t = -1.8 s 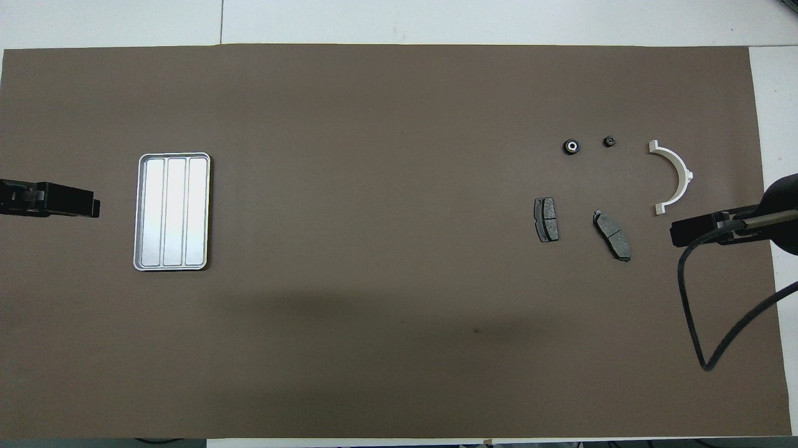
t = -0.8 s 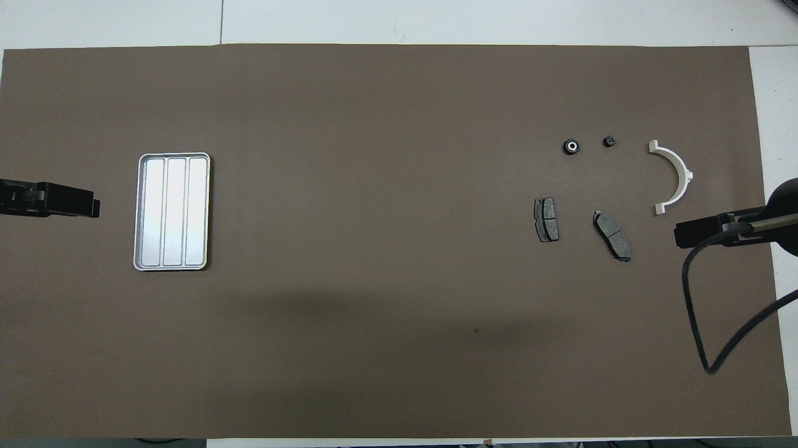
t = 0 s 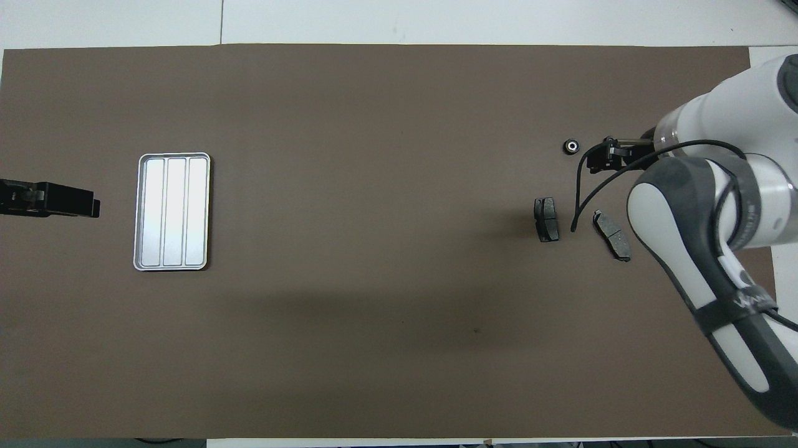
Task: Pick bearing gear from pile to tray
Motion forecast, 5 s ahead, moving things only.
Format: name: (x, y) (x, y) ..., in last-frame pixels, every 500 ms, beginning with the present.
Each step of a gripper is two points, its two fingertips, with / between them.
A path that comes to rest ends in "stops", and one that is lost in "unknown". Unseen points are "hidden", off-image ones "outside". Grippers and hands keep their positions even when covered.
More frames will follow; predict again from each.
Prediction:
robot's left gripper: (90, 208)/(17, 207) (90, 208)/(17, 207) (90, 208)/(17, 207) (90, 208)/(17, 207) (90, 208)/(18, 207) (87, 208)/(15, 208) (88, 207)/(16, 206) (90, 206)/(18, 205) (92, 217)/(20, 216) (54, 217)/outside (94, 241)/(25, 247)
robot's right gripper: (632, 170)/(583, 162) (594, 171)/(553, 158) (591, 159)/(551, 147) (583, 157)/(548, 143) (584, 157)/(550, 143) (574, 150)/(560, 144) (577, 152)/(563, 146) (599, 150)/(581, 145) (488, 185)/(470, 176) (406, 209)/(391, 198) (377, 226)/(365, 216)

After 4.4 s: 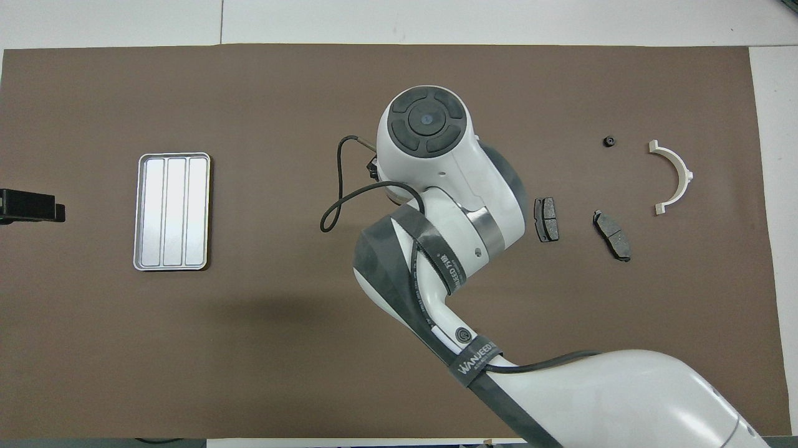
robot's left gripper: (55, 213)/outside (90, 242)/(21, 248) (119, 243)/(51, 249) (121, 237)/(54, 244) (137, 232)/(71, 241) (294, 240)/(233, 253) (361, 217)/(312, 230) (396, 205)/(353, 219) (395, 207)/(354, 221) stops
robot's right gripper: (413, 205)/(398, 193) (379, 228)/(366, 217) (376, 221)/(363, 211) (379, 222)/(367, 212) (420, 208)/(390, 183) (593, 143)/(544, 126) (659, 147)/(612, 137) (648, 148)/(603, 138) (636, 145)/(597, 136) (625, 144)/(589, 132) (622, 148)/(589, 137)

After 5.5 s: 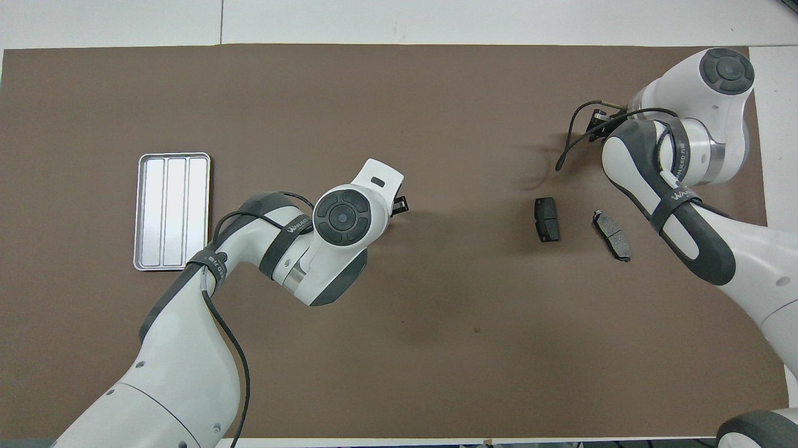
larger black bearing gear: hidden hidden hidden hidden (236, 174) (170, 188) (147, 227) (164, 238) (171, 240) stops
robot's left gripper: (392, 206)/(356, 217) (388, 206)/(357, 216) (384, 208)/(360, 215) (378, 210)/(363, 215) (267, 168)/(249, 172) (119, 187)/(99, 187) (154, 221)/(137, 221) (170, 234)/(154, 234) (182, 234)/(160, 233) (187, 197)/(137, 198) (248, 179)/(198, 191)
robot's right gripper: (617, 146)/(592, 137) (611, 142)/(601, 139) (616, 146)/(605, 142) (603, 146)/(590, 144) (583, 154)/(570, 152) (488, 176)/(476, 170) (408, 207)/(398, 200) (372, 224)/(363, 217) (370, 222)/(362, 215) (374, 223)/(362, 213) (448, 180)/(412, 151)

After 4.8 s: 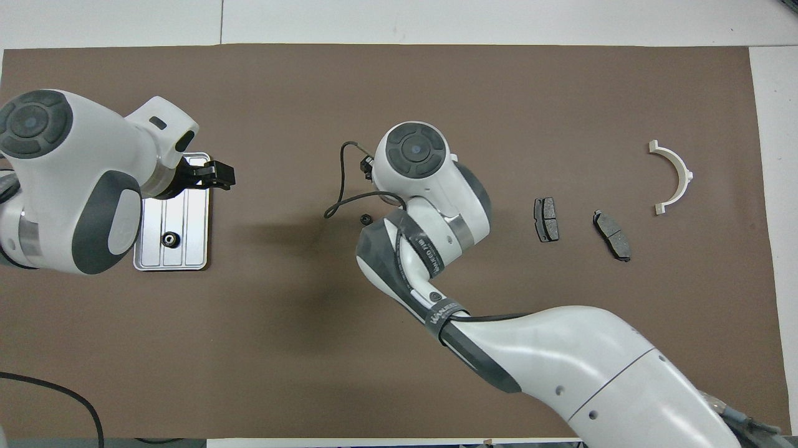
smaller black bearing gear: (367, 220) (367, 220) hidden hidden hidden hidden hidden (130, 184) (153, 190) (168, 195) (175, 197)
robot's left gripper: (222, 182)/(171, 190) (316, 193)/(269, 207) (383, 218)/(342, 230) (385, 217)/(344, 228) (382, 217)/(344, 227) (370, 219)/(356, 223) (331, 194)/(320, 197) (157, 180)/(144, 181) (160, 190)/(149, 190) (172, 194)/(161, 194) (177, 198)/(164, 197)
robot's right gripper: (405, 207)/(378, 181) (515, 153)/(472, 132) (577, 138)/(530, 123) (587, 141)/(540, 126) (644, 142)/(590, 140) (713, 194)/(644, 195) (723, 204)/(651, 206) (719, 239)/(648, 240) (723, 243)/(651, 244) (721, 242)/(650, 243) (709, 229)/(641, 229)

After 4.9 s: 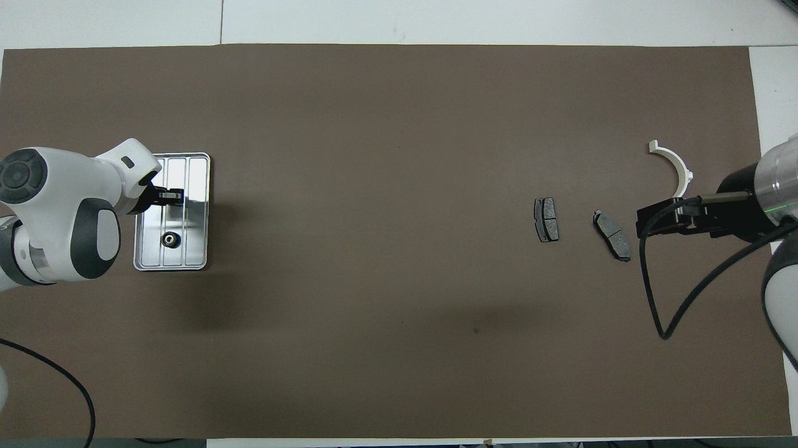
robot's left gripper: (176, 198)/(165, 197) (184, 195)/(142, 194) (86, 139)/(25, 144) outside (14, 179)/outside (54, 198)/outside (61, 203)/outside (71, 210)/outside (69, 219)/outside (71, 222)/outside unknown
robot's right gripper: (710, 230)/(641, 231) (710, 226)/(642, 227) (726, 224)/(654, 226) (726, 220)/(654, 222) (728, 216)/(655, 217) stops

